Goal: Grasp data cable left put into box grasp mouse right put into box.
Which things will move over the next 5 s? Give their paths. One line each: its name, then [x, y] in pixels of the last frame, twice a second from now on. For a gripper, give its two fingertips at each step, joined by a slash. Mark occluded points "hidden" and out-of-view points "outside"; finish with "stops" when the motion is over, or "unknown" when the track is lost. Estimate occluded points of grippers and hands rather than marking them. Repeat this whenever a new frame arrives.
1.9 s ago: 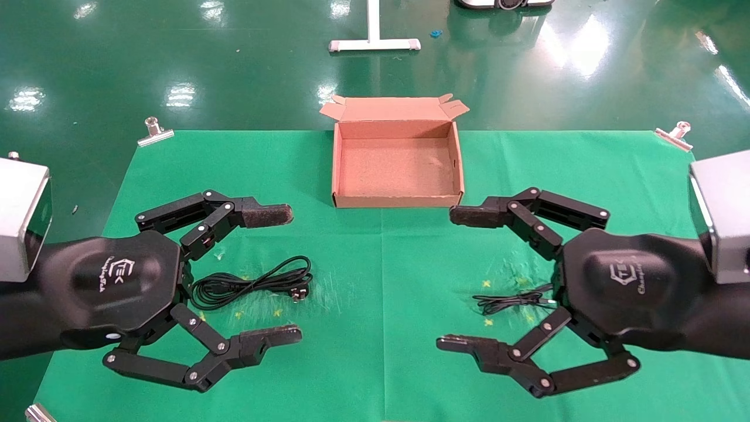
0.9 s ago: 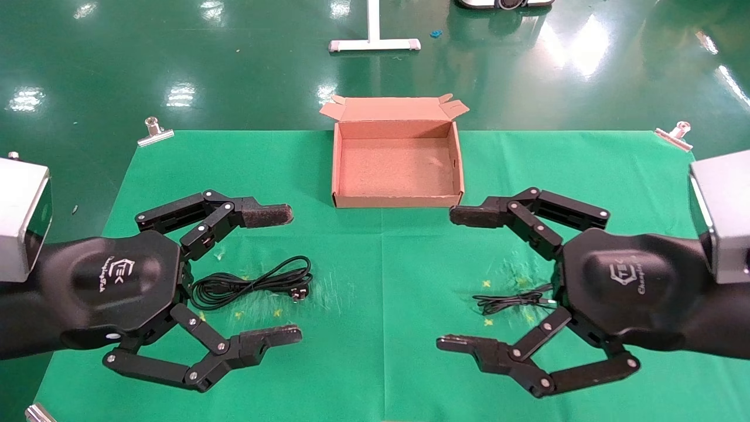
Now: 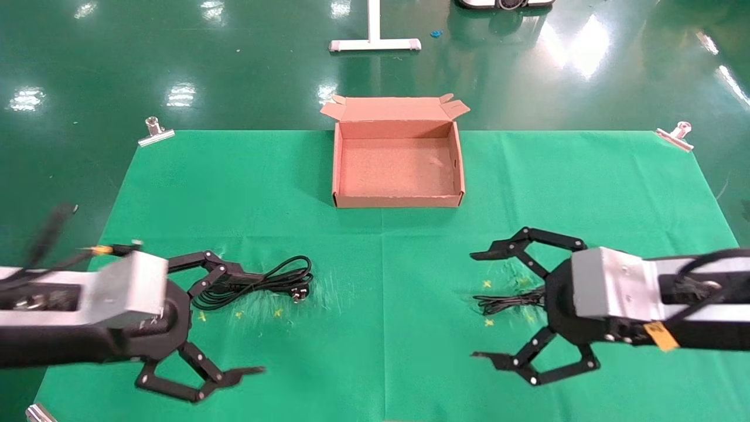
black coiled power cable: [251, 284] [251, 284] [251, 284] [251, 284] [251, 284] [251, 284] [251, 284] [251, 283] [252, 276] [252, 263] [252, 260]
robot's left gripper: [266, 357]/[266, 287] [257, 305]/[256, 255] [251, 295]/[249, 249] [251, 290]/[249, 244] [251, 290]/[249, 244] [251, 290]/[249, 244] [251, 290]/[249, 244] [252, 289]/[250, 245] [254, 283]/[252, 251] [255, 274]/[254, 260] [255, 270]/[254, 264]
robot's right gripper: [483, 346]/[483, 271] [493, 335]/[492, 263] [512, 329]/[513, 258] [520, 335]/[522, 266] [524, 333]/[526, 279] [517, 309]/[525, 262] [508, 314]/[517, 268] [508, 313]/[516, 268] [507, 308]/[513, 273] [506, 299]/[509, 282] [507, 292]/[507, 288]

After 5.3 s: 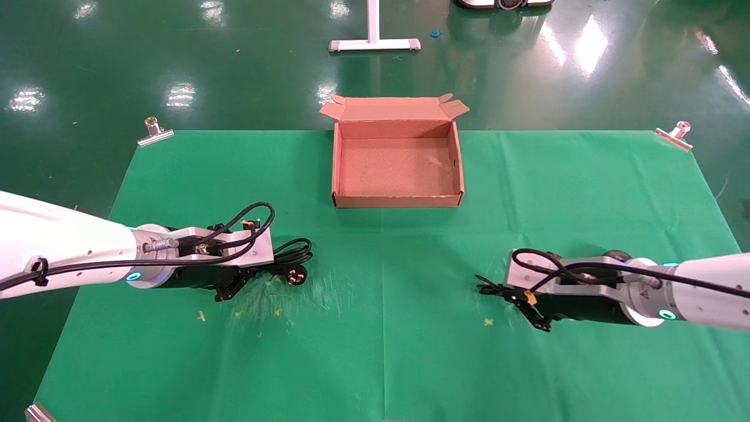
black coiled power cable: [252, 260] [303, 226] [354, 191] [405, 157] [397, 177] stops
black wired mouse: [608, 274] [596, 241] [585, 208] [573, 175] [562, 160] [438, 158] [370, 167] [380, 184] stops
robot's left gripper: [256, 260]/[256, 254] [316, 163]/[315, 156] [393, 144]/[393, 138] [398, 155]/[397, 148] [311, 94]/[305, 75] [242, 72]/[224, 30] [240, 78]/[217, 27] stops
robot's right gripper: [508, 286]/[509, 284] [543, 204]/[544, 201] [596, 132]/[597, 129] [607, 89]/[608, 86] [580, 56]/[582, 53] [446, 39]/[447, 36] [389, 112]/[390, 109] [405, 128]/[406, 125] [403, 131]/[406, 119] [402, 180]/[411, 149] [400, 231]/[417, 186]

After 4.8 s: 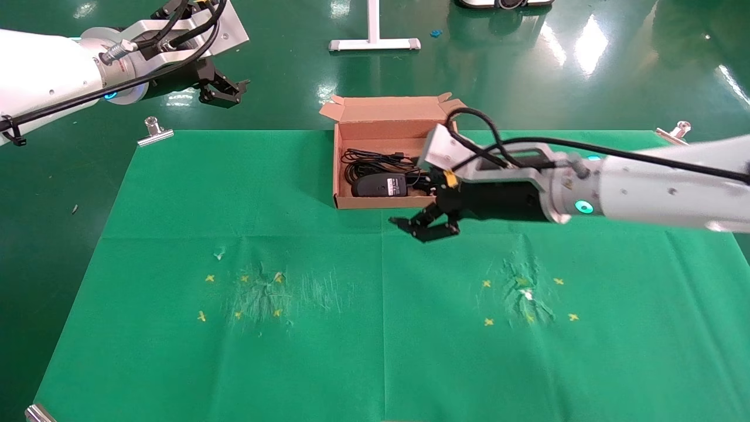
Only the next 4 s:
robot's left gripper: [239, 79]/[215, 27] [239, 79]/[215, 27] [247, 116]/[223, 69] [278, 196]/[255, 155] [309, 249]/[288, 205] [317, 289]/[303, 225] [281, 333]/[277, 232] [282, 332]/[278, 232] [285, 329]/[280, 231]
robot's right gripper: [400, 213]/[415, 173] [403, 254]/[421, 201] [422, 289]/[438, 220] [457, 326]/[465, 232] stops

